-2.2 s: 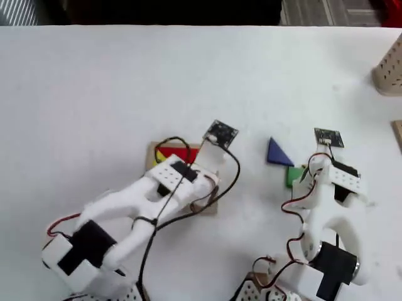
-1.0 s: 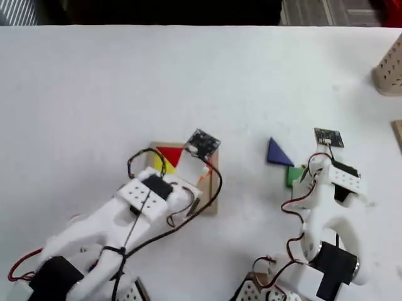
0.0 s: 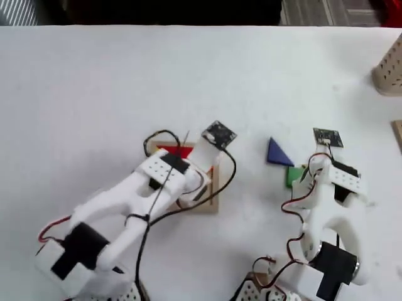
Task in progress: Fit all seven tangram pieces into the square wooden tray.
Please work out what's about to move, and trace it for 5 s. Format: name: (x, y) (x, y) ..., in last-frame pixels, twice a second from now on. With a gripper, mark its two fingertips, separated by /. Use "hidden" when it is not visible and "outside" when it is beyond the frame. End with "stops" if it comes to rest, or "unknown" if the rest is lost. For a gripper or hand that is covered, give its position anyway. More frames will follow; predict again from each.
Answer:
left gripper: (190, 177)/(197, 184) (170, 174)/(179, 181) (150, 171)/(160, 177) (134, 168)/(145, 174) (135, 168)/(146, 174) (138, 166)/(150, 172) stops
right gripper: (301, 182)/(316, 184) (299, 173)/(315, 175) (296, 164)/(314, 166) (287, 158)/(307, 159) (259, 165)/(281, 163) (258, 168)/(281, 167) (259, 170)/(282, 169) (265, 169)/(288, 169) (285, 168)/(308, 172) (294, 166)/(317, 175) (298, 160)/(319, 171)

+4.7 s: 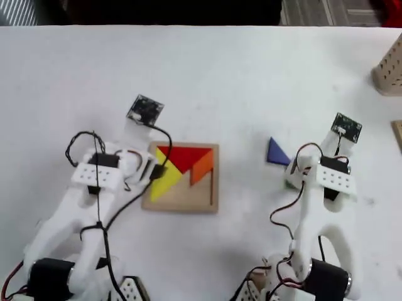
right gripper: (295, 164)/(317, 176) (300, 157)/(321, 169) (301, 157)/(321, 169) (298, 157)/(319, 168) (297, 157)/(319, 168) (295, 156)/(317, 168) (289, 157)/(311, 167) (282, 158)/(304, 167) (276, 159)/(299, 166) (272, 162)/(294, 168) (271, 162)/(293, 169)

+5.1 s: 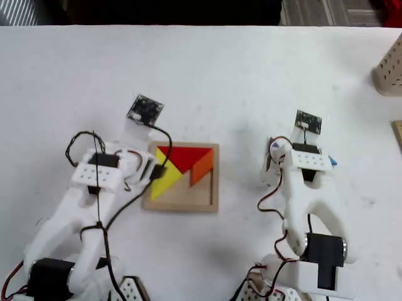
left gripper: (138, 166)/(150, 172) (138, 166)/(150, 172) (140, 167)/(152, 173) (169, 176)/(178, 184) (190, 179)/(196, 187) (193, 172)/(198, 181) (195, 166)/(201, 175) (198, 163)/(202, 172) (200, 163)/(202, 172) (196, 167)/(201, 176) (193, 169)/(201, 178)
right gripper: (271, 162)/(293, 169) (271, 162)/(293, 169) (263, 166)/(285, 170) (277, 164)/(299, 169) (288, 162)/(310, 167) stops

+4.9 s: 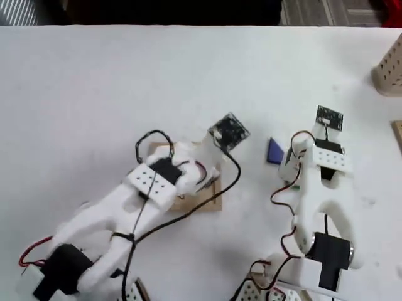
orange parallelogram piece: hidden hidden hidden hidden hidden hidden (201, 174) hidden hidden (199, 186) (194, 189)
left gripper: (193, 169)/(200, 178) (195, 170)/(203, 179) (198, 171)/(205, 179) (200, 172)/(208, 180) (195, 172)/(204, 180) (190, 172)/(199, 179) (185, 172)/(195, 179) (193, 171)/(203, 177) (190, 181)/(200, 187) (186, 186)/(197, 191) (181, 185)/(190, 192)

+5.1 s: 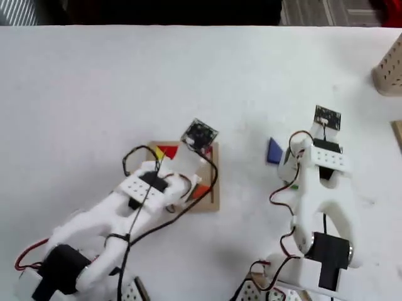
left gripper: (180, 185)/(189, 192) (187, 181)/(195, 189) (178, 186)/(187, 193) (167, 194)/(177, 201) (180, 189)/(189, 196) (198, 206)/(206, 214) (196, 199)/(204, 207) (192, 197)/(201, 204) (182, 200)/(191, 206) (180, 194)/(190, 201) (193, 184)/(204, 190)

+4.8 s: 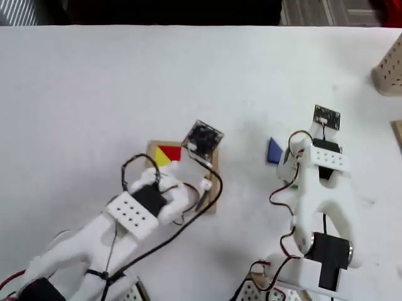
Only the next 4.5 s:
left gripper: (188, 187)/(199, 193) (202, 179)/(212, 184) (193, 171)/(204, 176) (183, 184)/(194, 188) (179, 184)/(190, 188) (181, 187)/(192, 192) (184, 190)/(194, 196) (186, 193)/(195, 200) (190, 188)/(200, 194) (195, 183)/(205, 189)

